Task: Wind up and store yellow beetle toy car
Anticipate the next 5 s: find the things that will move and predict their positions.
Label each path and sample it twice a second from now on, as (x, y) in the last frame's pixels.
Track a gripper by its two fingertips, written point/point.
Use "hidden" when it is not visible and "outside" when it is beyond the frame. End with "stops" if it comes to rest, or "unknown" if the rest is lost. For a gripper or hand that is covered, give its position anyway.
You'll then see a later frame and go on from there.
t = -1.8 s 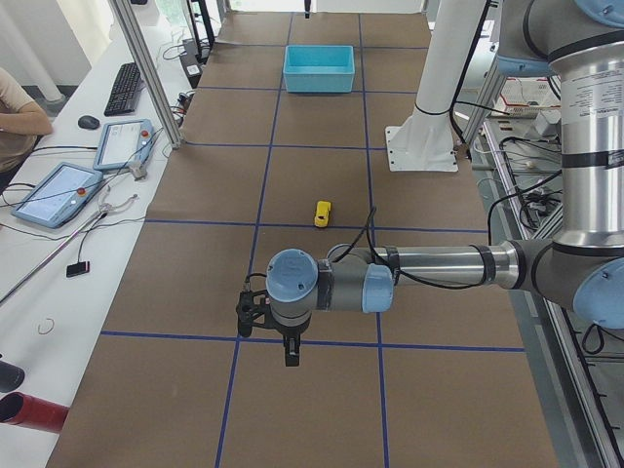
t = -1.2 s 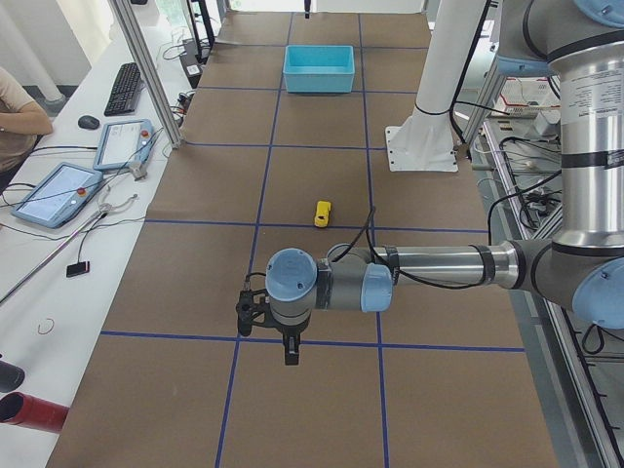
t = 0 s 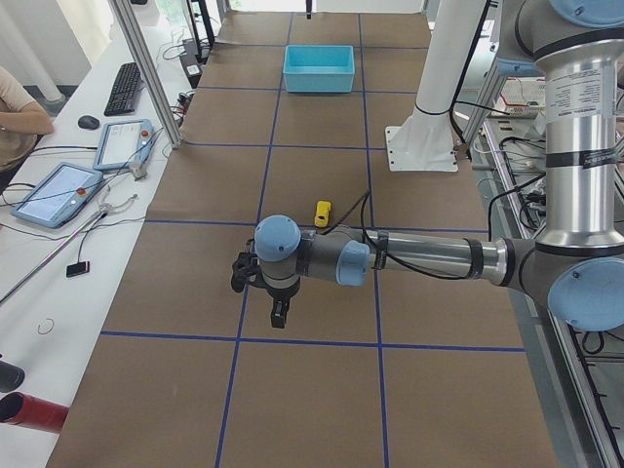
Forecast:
robot's left gripper: (282, 321)/(289, 288) (281, 266)/(298, 242) (299, 214)/(321, 199) (314, 197)/(338, 189) (316, 203)/(340, 204) (312, 202)/(337, 205) (311, 201)/(335, 203) (318, 204)/(342, 207) (318, 204)/(341, 208) (315, 204)/(337, 209) (311, 206)/(334, 210)

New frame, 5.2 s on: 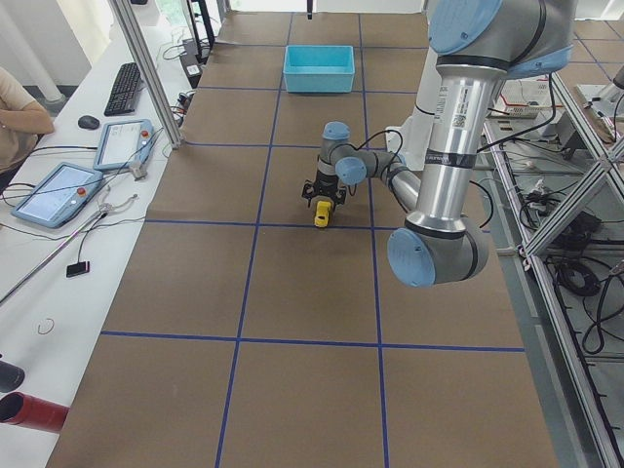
yellow beetle toy car: (323, 214) (323, 214) (323, 214) (320, 211) (316, 207) (311, 202) (310, 201) (311, 204) (312, 207) (314, 209) (315, 212)
robot's left gripper: (309, 206)/(332, 210) (311, 204)/(332, 207) (314, 206)/(333, 209) (315, 207)/(332, 209) (315, 204)/(328, 206) (307, 198)/(320, 200) (304, 193)/(317, 194) (307, 197)/(320, 198) (308, 201)/(321, 202) stops

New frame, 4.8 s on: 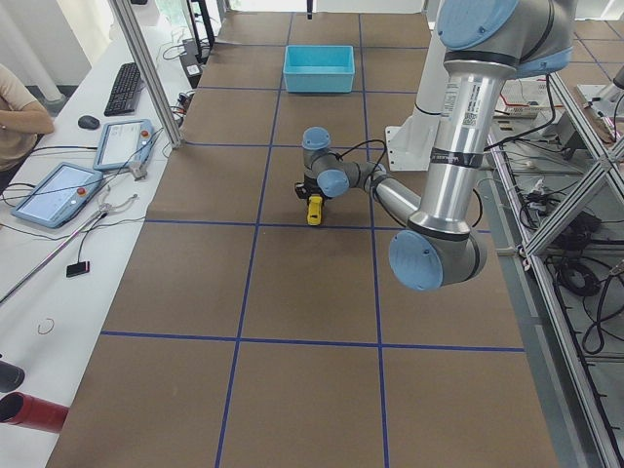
yellow beetle toy car: (315, 211) (315, 213) (316, 216) (316, 218) (315, 222) (316, 226) (317, 231) (316, 234) (317, 238) (318, 242) (317, 245)
robot's left gripper: (309, 204)/(322, 204) (309, 205)/(322, 205) (309, 207)/(322, 207) (310, 212)/(324, 212) (309, 215)/(323, 215) (310, 220)/(323, 221) (311, 224)/(324, 225) (311, 227)/(324, 228) (312, 232)/(325, 232) (313, 236)/(326, 236) (312, 239)/(325, 239)

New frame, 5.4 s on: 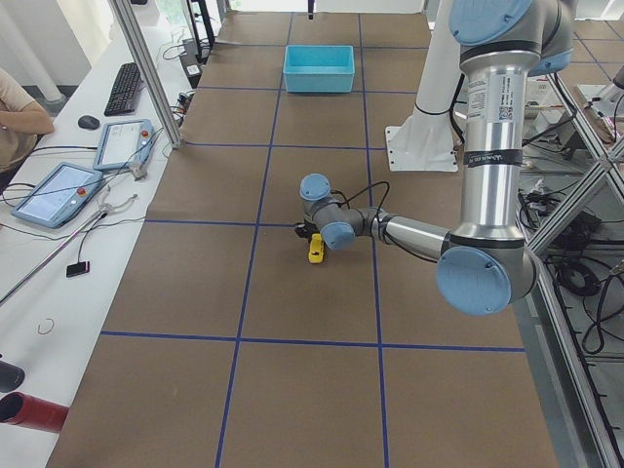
yellow beetle toy car: (316, 248) (322, 200) (328, 152) (333, 115) (335, 99) stops
robot's left gripper: (311, 241)/(325, 241) (303, 240)/(327, 241) (289, 248)/(316, 247) (267, 283)/(295, 272) (264, 324)/(283, 297) (272, 356)/(281, 321) (278, 355)/(280, 317) (284, 360)/(285, 322) stops
robot's right gripper: (310, 20)/(311, 12) (310, 20)/(311, 12) (310, 20)/(311, 12) (311, 20)/(312, 12) (310, 17)/(311, 9) (293, 12)/(289, 4) (305, 30)/(293, 21) (319, 54)/(300, 49) (328, 77)/(308, 75) (339, 83)/(320, 83) (343, 90)/(324, 90)

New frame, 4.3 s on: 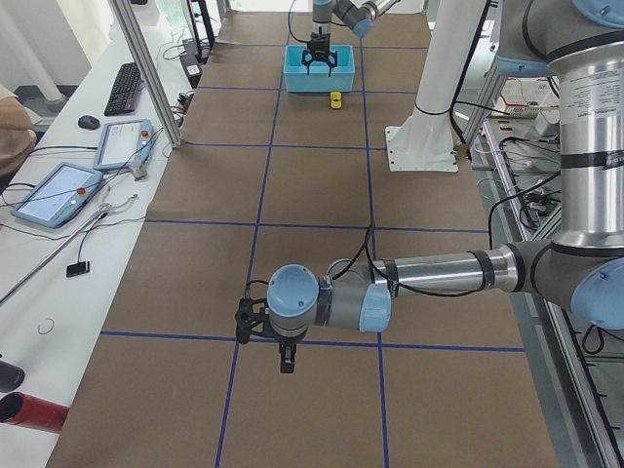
yellow beetle toy car: (335, 99) (335, 99) (335, 99) (336, 99) (336, 99) (336, 98) (328, 77) (320, 56) (312, 35) (313, 51) (315, 62)
robot's right gripper: (335, 81)/(316, 80) (342, 87)/(323, 87) (345, 93)/(326, 93) (346, 97)/(327, 97) (347, 99)/(329, 99) (343, 103)/(331, 103) (339, 93)/(329, 92) (326, 58)/(316, 56) (316, 43)/(306, 42) (315, 56)/(305, 56) (320, 67)/(311, 67)

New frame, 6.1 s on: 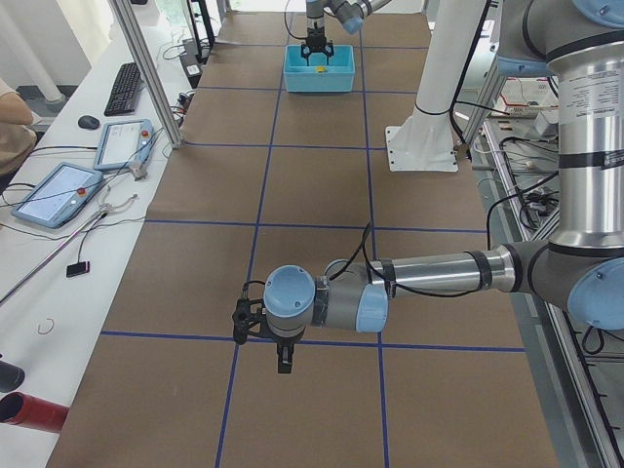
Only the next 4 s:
robot's right gripper: (326, 65)/(308, 66) (315, 34)/(296, 31) (303, 4)/outside (299, 3)/outside (302, 9)/(301, 2) stops

